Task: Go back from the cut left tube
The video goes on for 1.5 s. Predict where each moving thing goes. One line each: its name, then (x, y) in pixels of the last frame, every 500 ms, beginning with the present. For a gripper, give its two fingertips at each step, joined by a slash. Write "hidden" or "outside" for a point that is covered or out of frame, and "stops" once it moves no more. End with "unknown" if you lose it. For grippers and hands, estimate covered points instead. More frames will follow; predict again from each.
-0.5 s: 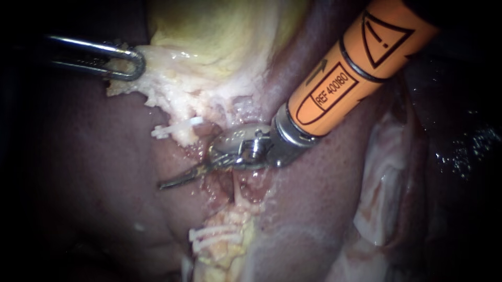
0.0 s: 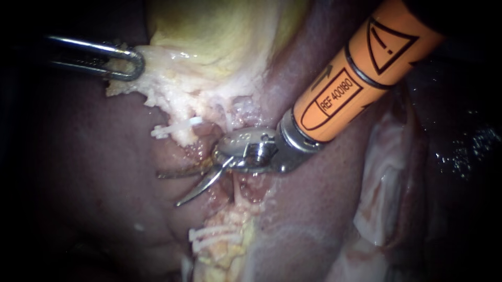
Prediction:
right surgical scissors: (158, 176)/(177, 205) (195, 178)/(209, 215) (260, 153)/(269, 196) (312, 134)/(316, 181)

